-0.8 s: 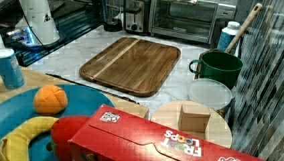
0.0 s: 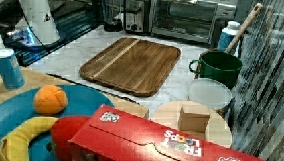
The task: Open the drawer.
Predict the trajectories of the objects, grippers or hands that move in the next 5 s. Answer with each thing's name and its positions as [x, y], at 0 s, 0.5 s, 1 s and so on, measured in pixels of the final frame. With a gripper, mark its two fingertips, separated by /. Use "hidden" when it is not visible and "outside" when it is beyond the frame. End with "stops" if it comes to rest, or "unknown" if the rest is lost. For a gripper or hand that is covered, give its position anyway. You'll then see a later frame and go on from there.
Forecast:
black robot gripper: outside outside outside outside [107, 53]/[124, 44] [95, 68]/[114, 57] [83, 82]/[104, 71] [84, 89]/[104, 79] [84, 92]/[105, 83] [84, 92]/[108, 83] [87, 91]/[111, 83]

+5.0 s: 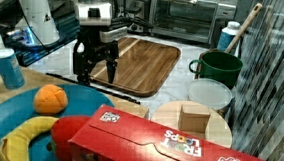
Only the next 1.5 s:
wooden drawer with black handle: [66, 118] [79, 105] [93, 92] [104, 81]
black robot gripper: [87, 91]/[111, 83] [100, 80]/[120, 74] [113, 70]/[129, 65] [123, 62]/[136, 57]

